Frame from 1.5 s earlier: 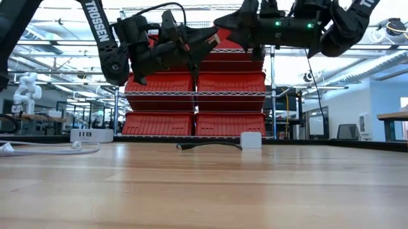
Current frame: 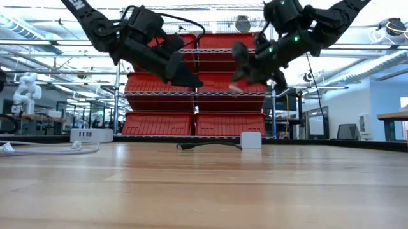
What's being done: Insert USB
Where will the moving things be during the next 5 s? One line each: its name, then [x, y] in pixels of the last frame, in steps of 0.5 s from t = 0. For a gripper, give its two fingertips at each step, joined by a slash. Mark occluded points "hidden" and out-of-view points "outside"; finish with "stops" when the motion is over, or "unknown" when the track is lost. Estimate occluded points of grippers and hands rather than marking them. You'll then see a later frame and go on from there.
red USB charger: [239, 85] [246, 100] [253, 115] [255, 123] [260, 113] [266, 111] [270, 118] [272, 119] [272, 122] stops
white power strip: [251, 140] [252, 140] [253, 140] [260, 140] [268, 140] [271, 140] stops
robot's left gripper: [199, 86]/[202, 85] [188, 96]/[188, 96] [185, 100]/[185, 100] [185, 100]/[185, 100] [170, 106]/[170, 106] [167, 107]/[167, 107] stops
robot's right gripper: [231, 80]/[237, 84] [244, 107]/[251, 110] [248, 117]/[255, 121] [244, 119]/[252, 120] [250, 117]/[258, 117] [263, 117]/[271, 116] [263, 119]/[271, 118] [263, 118]/[270, 118] [265, 123]/[273, 122] [268, 126]/[276, 126] [268, 130]/[276, 129]

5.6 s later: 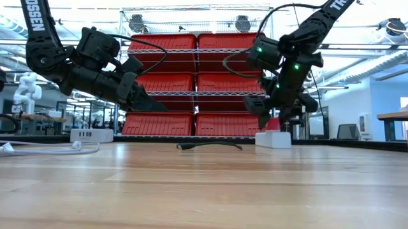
robot's left gripper: [166, 110]/[166, 110] [166, 110]/[166, 110] [166, 110]/[166, 110] [166, 110]/[166, 110] [166, 110]/[166, 110] [168, 105]/[168, 104] [155, 92]/[155, 92] [156, 90]/[156, 89] [156, 85]/[156, 84] [153, 92]/[153, 91] [164, 101]/[164, 101]
robot's right gripper: [260, 128]/[276, 127] [250, 104]/[266, 101] [265, 113]/[266, 113] [269, 123]/[269, 123] [267, 123]/[267, 123] [266, 97]/[266, 97] [237, 80]/[237, 80] [202, 89]/[204, 92] [196, 111]/[202, 120] [178, 81]/[181, 90] [204, 54]/[203, 63]

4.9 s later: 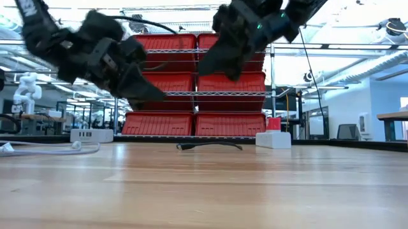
white USB cable: [46, 149] [46, 149] [46, 149] [46, 149] [47, 149] [49, 149] [65, 147] [161, 124] [180, 117] [175, 115] [170, 113]
robot's left gripper: [165, 98]/[165, 98] [114, 86]/[114, 86] [82, 118]/[73, 117] [78, 145]/[65, 148] [88, 139]/[76, 140] [86, 150]/[77, 152] [102, 132]/[101, 132] [163, 72]/[163, 72] [199, 40]/[199, 40] [214, 46]/[214, 46] [217, 40]/[217, 40]
robot's right gripper: [199, 64]/[199, 73] [223, 75]/[222, 81] [227, 83]/[226, 89] [227, 83]/[226, 89] [227, 83]/[226, 89] [228, 83]/[226, 89] [232, 84]/[230, 90] [250, 42]/[246, 50] [280, 86]/[284, 87] [283, 119]/[283, 119] [254, 50]/[254, 55]

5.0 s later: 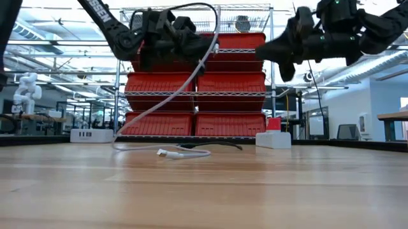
white USB cable: [170, 113] [167, 109] [167, 109] [168, 109] [172, 111] [172, 115] [172, 115] [180, 119] [176, 116] [170, 112] [168, 111]
robot's left gripper: [217, 40]/[217, 40] [216, 27]/[216, 27] [215, 28]/[215, 28] [220, 38]/[218, 36] [227, 55]/[225, 46] [235, 48]/[233, 35] [235, 55]/[235, 50] [235, 53]/[235, 53] [234, 42]/[233, 42] [229, 22]/[229, 22] [228, 22]/[228, 22]
robot's right gripper: [254, 50]/[254, 55] [230, 19]/[228, 28] [213, 18]/[211, 24] [216, 23]/[216, 23] [227, 34]/[227, 34] [226, 41]/[226, 41] [226, 41]/[226, 41] [227, 43]/[227, 44] [251, 32]/[249, 39] [234, 27]/[229, 37] [229, 26]/[225, 34]

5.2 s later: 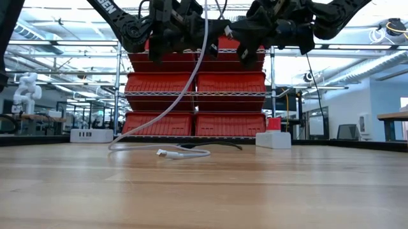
white USB cable: [168, 111] [168, 111] [167, 111] [166, 111] [170, 111] [190, 113] [210, 114] [214, 134] [216, 141] [214, 142] [212, 143]
robot's left gripper: [228, 23]/[228, 22] [229, 23]/[229, 23] [229, 16]/[229, 16] [227, 17]/[227, 16] [228, 25]/[227, 23] [233, 29]/[227, 21] [230, 37]/[226, 28] [228, 61]/[229, 55] [227, 70]/[229, 64] [221, 83]/[225, 80] [215, 90]/[220, 88]
robot's right gripper: [228, 27]/[226, 31] [230, 23]/[225, 30] [228, 16]/[223, 24] [224, 19]/[222, 21] [223, 25]/[222, 27] [227, 30]/[227, 30] [236, 27]/[236, 27] [259, 81]/[259, 81] [276, 102]/[276, 102] [270, 105]/[270, 105] [267, 106]/[267, 106]

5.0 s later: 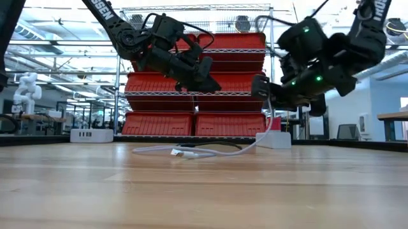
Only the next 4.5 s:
white USB cable: [212, 143] [210, 143] [211, 141] [216, 135] [220, 128] [220, 124] [220, 120] [221, 121] [222, 124] [224, 127]
robot's left gripper: [215, 90]/[220, 88] [212, 96]/[218, 95] [220, 91]/[225, 90] [225, 84]/[230, 81] [239, 81]/[241, 77] [234, 55]/[229, 47] [240, 52]/[235, 45] [240, 55]/[240, 54] [238, 68]/[238, 68] [234, 69]/[234, 69]
robot's right gripper: [267, 106]/[267, 106] [260, 109]/[260, 109] [262, 117]/[262, 117] [257, 92]/[257, 92] [240, 76]/[240, 76] [239, 60]/[239, 60] [235, 64]/[235, 64] [237, 74]/[237, 75] [265, 76]/[268, 79] [259, 61]/[265, 65]

